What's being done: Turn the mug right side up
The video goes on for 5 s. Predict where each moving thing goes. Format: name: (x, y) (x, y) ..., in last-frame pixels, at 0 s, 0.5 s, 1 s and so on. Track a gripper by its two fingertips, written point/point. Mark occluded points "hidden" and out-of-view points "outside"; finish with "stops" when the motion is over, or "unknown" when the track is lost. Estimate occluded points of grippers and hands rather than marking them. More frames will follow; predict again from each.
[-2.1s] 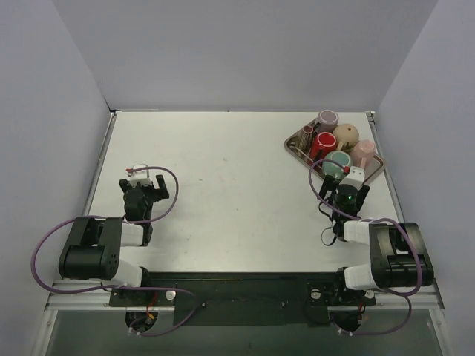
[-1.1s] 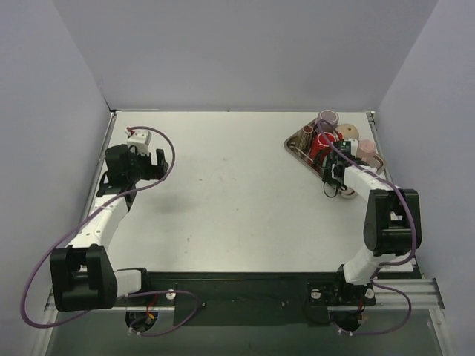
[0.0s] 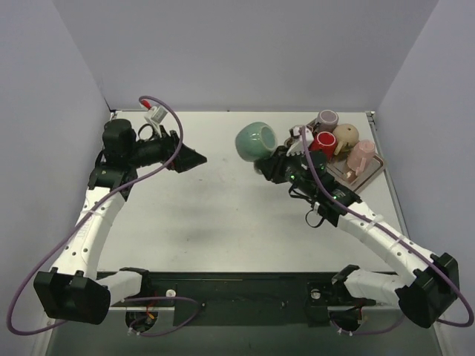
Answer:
green mug: (256, 142) (209, 143) (171, 162) (150, 181) (150, 176) stops
pink mug: (361, 156) (361, 156) (361, 156) hidden hidden hidden hidden (327, 185) (274, 220) (265, 220) (264, 220)
robot's left gripper: (195, 152)/(206, 158) (206, 153)/(207, 154) (176, 168)/(177, 168) (159, 187)/(161, 188) (152, 176)/(161, 181) (150, 165)/(161, 171) (155, 164)/(166, 171) (174, 150)/(187, 156) (180, 160)/(193, 166) (180, 177)/(193, 182) (180, 176)/(193, 182)
robot's right gripper: (258, 162)/(261, 162) (210, 163)/(212, 163) (220, 160)/(240, 158) (324, 152)/(350, 158) (352, 172)/(373, 175) (358, 167)/(364, 167) (363, 173)/(365, 174) (351, 138)/(351, 138) (285, 170)/(308, 166) (271, 211)/(293, 199) (264, 220)/(279, 229)

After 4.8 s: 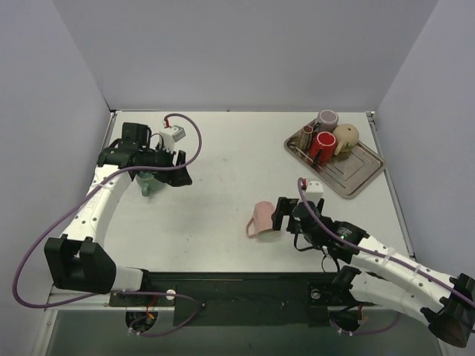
pink mug: (265, 220) (264, 219) (266, 213) (262, 190) (239, 181) (215, 182) stops
red mug: (322, 148) (322, 148) (322, 148) (322, 148) (322, 148) (322, 148) (322, 148) (322, 148) (322, 148) (323, 145) (287, 133)
robot's left gripper: (179, 176)/(192, 182) (180, 176)/(193, 182) (181, 176)/(193, 183) (177, 176)/(190, 184) (147, 171)/(163, 175) (133, 168)/(149, 170) (133, 167)/(150, 170) (140, 169)/(156, 173) (142, 170)/(157, 174) (146, 170)/(161, 174) (188, 165)/(198, 172)
robot's right gripper: (273, 216)/(295, 216) (261, 216)/(272, 230) (263, 208)/(266, 212) (260, 181)/(261, 180) (209, 180)/(210, 180) (200, 185)/(203, 183) (222, 160)/(241, 147) (322, 156)/(340, 161) (317, 152)/(326, 156) (323, 163)/(324, 163) (305, 136)/(306, 136)

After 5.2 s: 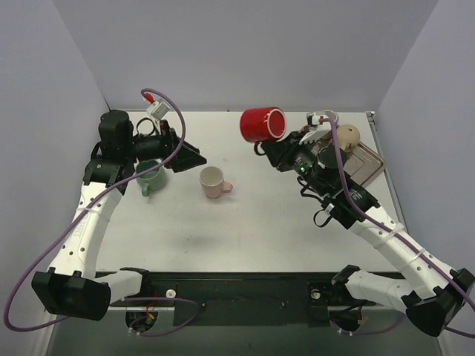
red mug: (263, 126) (214, 133) (193, 149) (173, 183) (173, 193) stops
round tan mug: (345, 138) (345, 138) (345, 138) (345, 138) (345, 139) (343, 143) (343, 146) (327, 140) (293, 125) (261, 121) (234, 119)
robot's left gripper: (199, 151)/(207, 159) (208, 141)/(210, 147) (186, 147)/(189, 148) (171, 196)/(173, 197) (175, 199)/(181, 204) (171, 174)/(184, 184) (171, 171)/(185, 181) (182, 164)/(196, 176) (209, 150)/(220, 160) (232, 154)/(237, 147) (228, 134)/(226, 127)
robot's right gripper: (265, 143)/(266, 142) (216, 152)/(217, 152) (213, 156)/(231, 154) (282, 150)/(305, 151) (315, 146)/(334, 148) (343, 149)/(359, 155) (343, 152)/(344, 152) (352, 152)/(354, 153) (297, 136)/(299, 136) (266, 133)/(268, 134) (241, 134)/(242, 134)

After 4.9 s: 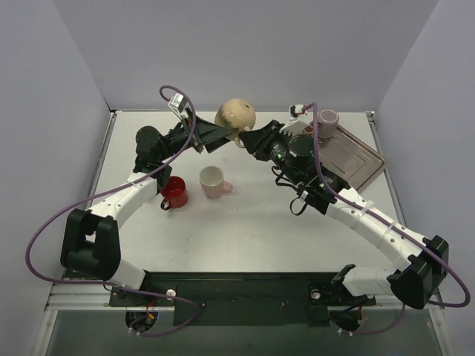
round tan mug: (235, 119) (224, 125) (201, 138) (138, 179) (122, 215) (122, 220) stops
robot's left gripper: (232, 137)/(229, 129) (222, 127)/(221, 125) (210, 133)/(211, 132) (146, 184)/(147, 185) (133, 225)/(135, 225) (128, 223)/(141, 229) (120, 206)/(139, 215) (123, 205)/(141, 214) (125, 204)/(143, 213) (141, 188)/(159, 197) (201, 145)/(214, 142)
robot's right gripper: (242, 133)/(244, 133) (231, 136)/(233, 137) (223, 151)/(243, 155) (255, 155)/(280, 155) (284, 151)/(310, 154) (302, 125)/(325, 132) (296, 123)/(317, 130) (303, 130)/(315, 135) (303, 133)/(314, 137) (308, 122)/(319, 127) (308, 118)/(320, 123)

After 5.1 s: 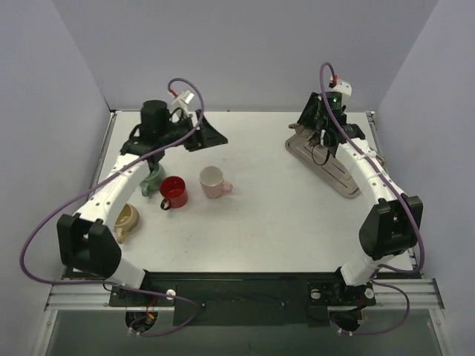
small brown striped mug: (304, 131) (285, 136) (270, 141) (266, 143) (261, 146) (252, 152) (250, 148) (257, 151) (264, 154) (258, 173) (258, 177)
robot's left gripper: (216, 144)/(228, 140) (250, 135)/(260, 150) (249, 135)/(255, 151) (254, 140)/(256, 146) (256, 145)/(256, 147) (244, 158)/(245, 158) (241, 155)/(242, 155) (249, 163)/(250, 162) (232, 146)/(248, 142) (183, 133)/(205, 138) (177, 134)/(199, 143)
robot's right gripper: (305, 116)/(317, 121) (286, 125)/(297, 130) (269, 129)/(279, 134) (263, 130)/(273, 135) (263, 131)/(273, 136) (267, 139)/(285, 142) (265, 187)/(281, 170) (259, 165)/(268, 155) (275, 137)/(275, 137) (265, 174)/(265, 174) (259, 176)/(267, 173)

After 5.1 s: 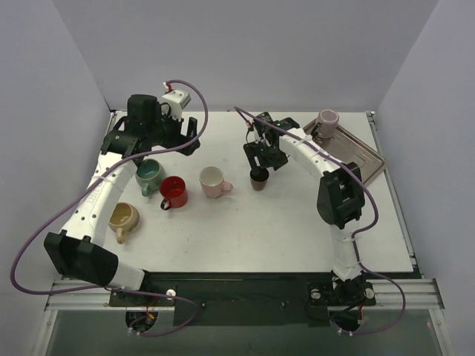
lilac mug: (326, 124) (326, 124) hidden hidden hidden hidden (284, 115) (241, 115) (222, 118) (201, 146) hidden
robot's left gripper: (177, 135)/(200, 144) (181, 142)/(202, 152) (183, 143)/(202, 152) (175, 141)/(192, 144) (178, 141)/(194, 144) (199, 146)/(212, 150) (224, 134)/(230, 130) (229, 126)/(231, 120) (222, 115)/(222, 115) (205, 165)/(206, 166) (181, 234)/(182, 236)
robot's right gripper: (256, 174)/(273, 169) (309, 113)/(328, 125) (311, 120)/(325, 133) (322, 134)/(325, 138) (325, 142)/(325, 142) (317, 139)/(318, 140) (279, 127)/(280, 127) (238, 137)/(239, 137) (222, 136)/(224, 137) (245, 155)/(267, 155) (282, 165)/(308, 167)

